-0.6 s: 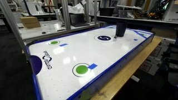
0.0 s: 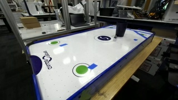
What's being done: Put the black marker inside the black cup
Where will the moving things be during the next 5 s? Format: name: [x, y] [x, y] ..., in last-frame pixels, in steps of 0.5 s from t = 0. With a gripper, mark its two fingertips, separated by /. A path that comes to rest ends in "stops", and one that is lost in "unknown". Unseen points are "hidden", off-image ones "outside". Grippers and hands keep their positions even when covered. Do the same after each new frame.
black robot gripper: outside outside outside outside outside outside outside [112, 23]/[126, 23] [111, 25]/[125, 26] [110, 30]/[124, 31] [109, 34]/[122, 36]

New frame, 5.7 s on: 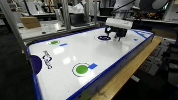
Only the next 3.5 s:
black marker: [115, 38] [115, 38] [115, 38] [115, 28] [116, 13] [118, 13] [120, 17] hidden
black robot gripper: [108, 38]/[119, 41] [111, 40]/[117, 42] [112, 40]/[115, 41] [112, 31]/[116, 31] [114, 13]/[118, 14] [117, 11]/[120, 11] [119, 13]/[123, 14] [119, 18]/[126, 20]

